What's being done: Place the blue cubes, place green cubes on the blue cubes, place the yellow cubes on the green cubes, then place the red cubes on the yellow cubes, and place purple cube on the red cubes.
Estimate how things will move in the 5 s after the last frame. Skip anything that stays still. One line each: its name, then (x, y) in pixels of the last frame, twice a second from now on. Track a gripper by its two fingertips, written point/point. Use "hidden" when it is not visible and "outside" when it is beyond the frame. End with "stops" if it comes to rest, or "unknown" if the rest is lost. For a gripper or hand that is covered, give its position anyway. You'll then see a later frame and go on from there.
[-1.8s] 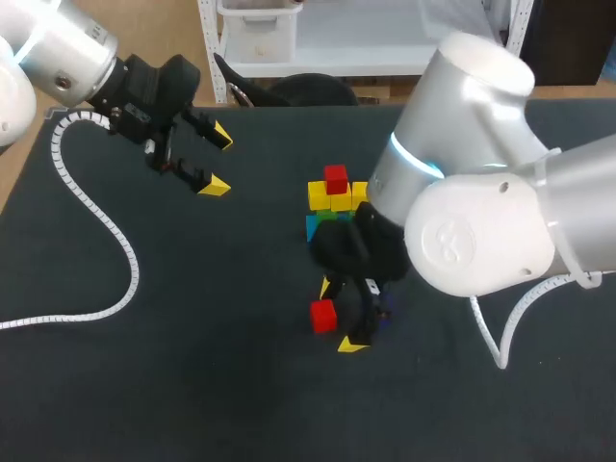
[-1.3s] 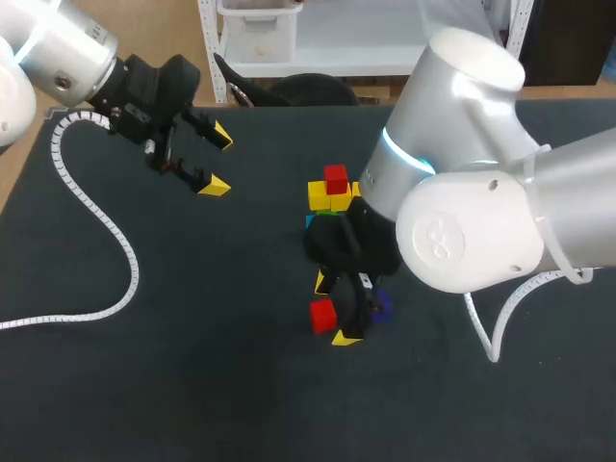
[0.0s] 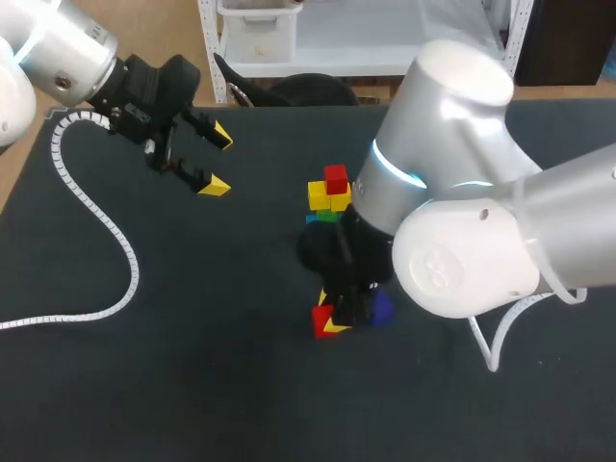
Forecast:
red cube: (324, 321) (368, 287) (393, 241) (397, 229) (397, 227) (393, 206) (380, 197) (374, 193) (370, 190) (365, 186) (366, 183)
robot's right gripper: (330, 328)/(326, 311) (381, 295)/(377, 277) (403, 246)/(400, 228) (402, 236)/(399, 217) (403, 236)/(399, 216) (403, 211)/(399, 192) (384, 204)/(381, 186) (379, 200)/(376, 183) (374, 198)/(372, 181) (370, 194)/(367, 178) (371, 190)/(369, 175)

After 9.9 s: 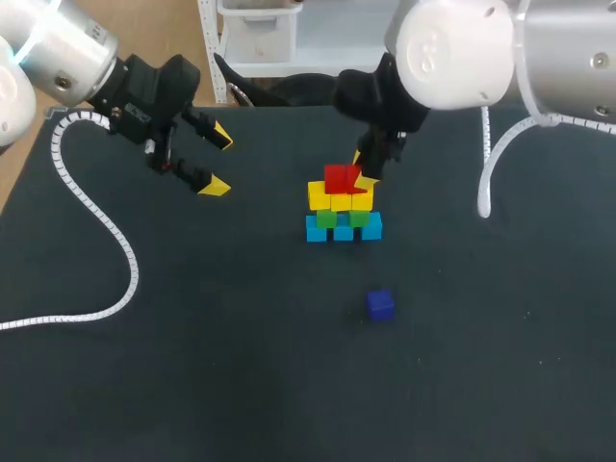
robot's right gripper: (362, 185)/(359, 172) (361, 185)/(359, 172) (360, 186)/(358, 172) (370, 193)/(365, 155) (398, 210)/(392, 170) (429, 270)/(420, 225) (438, 319)/(423, 267) (430, 325)/(406, 274) (427, 320)/(403, 271) (425, 336)/(402, 288) (404, 332)/(382, 285)

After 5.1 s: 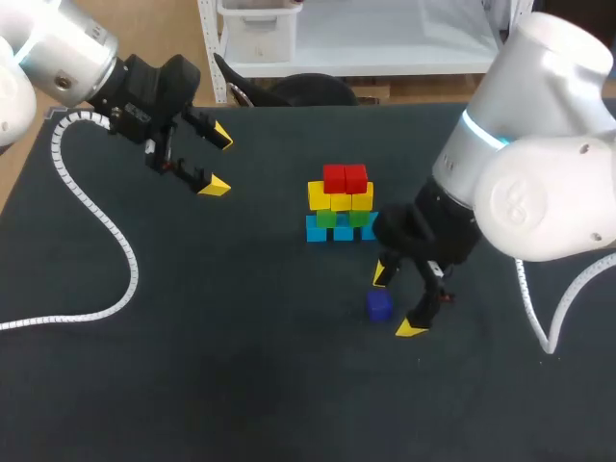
purple cube: (380, 304) (380, 304) (380, 308) (381, 283) (383, 257) (380, 233) (380, 235) (380, 231) (380, 214) (379, 193) (371, 174)
robot's right gripper: (402, 332)/(381, 286) (397, 335)/(378, 288) (391, 326)/(379, 296) (387, 319)/(382, 303) (389, 274)/(385, 257) (385, 239)/(378, 221) (387, 240)/(380, 222) (387, 240)/(380, 222) (387, 240)/(380, 222) (386, 190)/(381, 171) (375, 180)/(372, 163)

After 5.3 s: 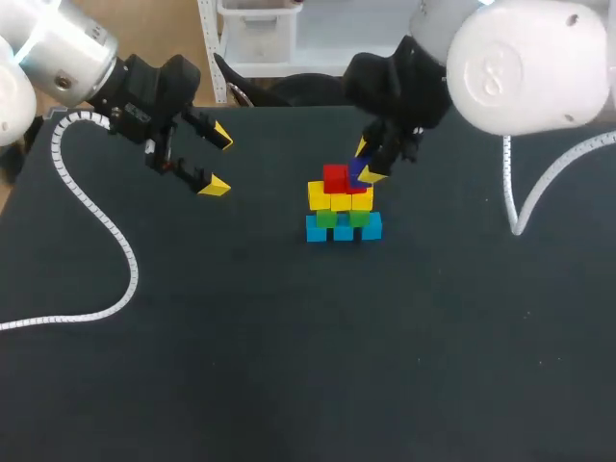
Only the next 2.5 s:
purple cube: (361, 172) (356, 175) (352, 172) (349, 167) (347, 164) (346, 163)
robot's right gripper: (365, 178)/(363, 161) (361, 182)/(359, 166) (359, 177)/(357, 161) (353, 173)/(351, 158) (351, 171)/(350, 156) (351, 167)/(350, 153)

